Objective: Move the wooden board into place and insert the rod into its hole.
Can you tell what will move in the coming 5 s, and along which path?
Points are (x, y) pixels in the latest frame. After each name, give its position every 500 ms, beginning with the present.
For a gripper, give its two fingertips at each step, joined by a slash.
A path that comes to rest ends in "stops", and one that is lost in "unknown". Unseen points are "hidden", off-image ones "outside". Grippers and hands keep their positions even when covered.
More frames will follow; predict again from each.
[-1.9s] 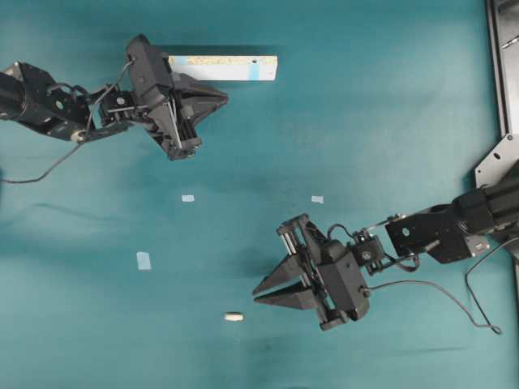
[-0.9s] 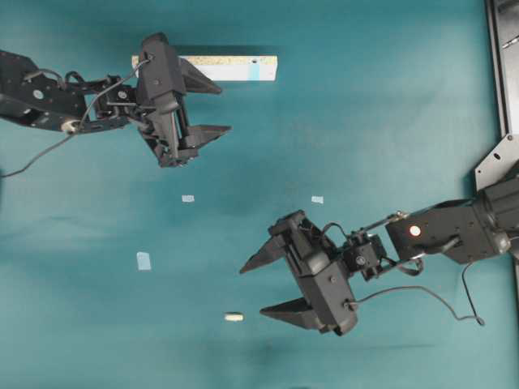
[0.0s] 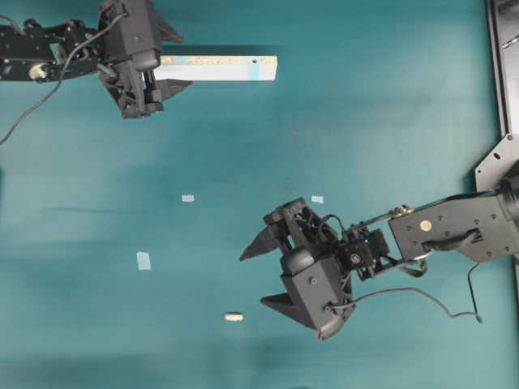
white wooden board with holes: (204, 68) (204, 68) (204, 68) (205, 68) (207, 68) (211, 66) (234, 84) (270, 142) (311, 185) (335, 195) (342, 194)
robot's left gripper: (184, 37)/(196, 92) (184, 43)/(194, 94) (187, 49)/(197, 98) (193, 52)/(201, 94) (196, 66)/(199, 81) (199, 65)/(202, 81) (219, 85)/(222, 101) (254, 139)/(256, 155) (300, 187)/(302, 203) (325, 193)/(326, 208) (332, 193)/(334, 208)
robot's right gripper: (271, 312)/(248, 254) (269, 311)/(246, 252) (272, 309)/(252, 249) (272, 309)/(252, 248) (275, 308)/(255, 247) (285, 302)/(265, 239) (294, 292)/(274, 228) stops

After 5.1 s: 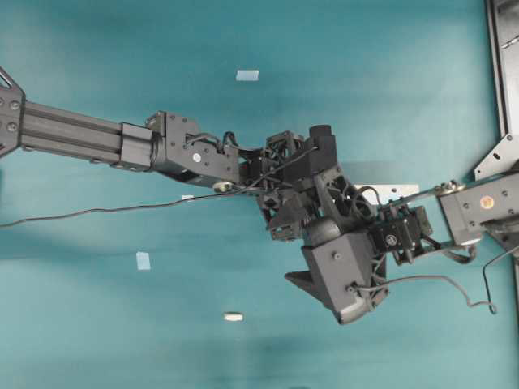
robot's left gripper: (333, 193)/(334, 208) (332, 178)/(336, 223) (297, 177)/(300, 220) (283, 171)/(286, 215) (284, 175)/(287, 217) (279, 177)/(280, 217) (279, 180)/(280, 220) (287, 189)/(287, 230) stops
robot's right gripper: (295, 289)/(275, 224) (295, 288)/(276, 224) (297, 288)/(277, 223) (305, 282)/(286, 219) (286, 303)/(272, 241) (242, 322)/(247, 260) (226, 342)/(236, 284) (222, 347)/(229, 295) (225, 341)/(232, 298) (223, 337)/(228, 304) (225, 332)/(228, 307)

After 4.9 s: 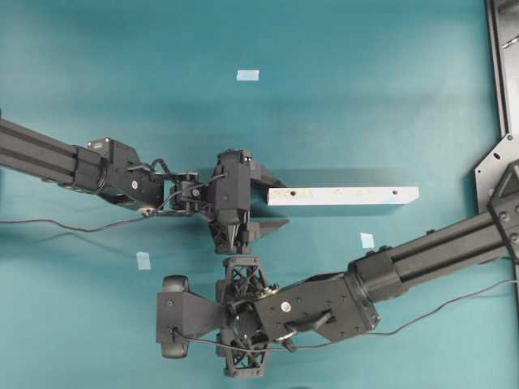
short wooden rod: hidden hidden hidden hidden hidden (237, 253) (291, 207) (319, 176) (311, 173) (309, 173) (297, 178)
robot's left gripper: (289, 190)/(289, 231) (289, 190)/(289, 231) (289, 191)/(289, 232) (289, 191)/(289, 232) (289, 191)/(289, 232) (291, 192)/(290, 233) (291, 192)/(291, 233) (292, 199)/(291, 240) (297, 189)/(297, 222) (297, 188)/(298, 204) (297, 188)/(298, 204)
robot's right gripper: (224, 336)/(228, 305) (225, 329)/(227, 310) (228, 322)/(229, 316) (226, 317)/(227, 312) (215, 308)/(215, 302) (236, 259)/(235, 252) (297, 211)/(296, 204) (332, 170)/(331, 164) (319, 173)/(319, 168) (318, 173)/(317, 167) (308, 179)/(307, 174)

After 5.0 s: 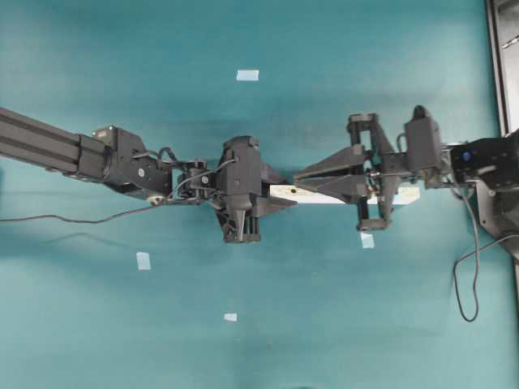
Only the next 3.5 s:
short wooden rod: (298, 177) (283, 183) (285, 187) (286, 191) (285, 186) (286, 182) (296, 187) (292, 191)
robot's right gripper: (308, 179)/(308, 174) (293, 183)/(292, 178) (295, 187)/(294, 182) (295, 191)/(294, 186) (295, 185)/(294, 180) (297, 182)/(297, 177) (307, 191)/(307, 185) (304, 195)/(304, 190)

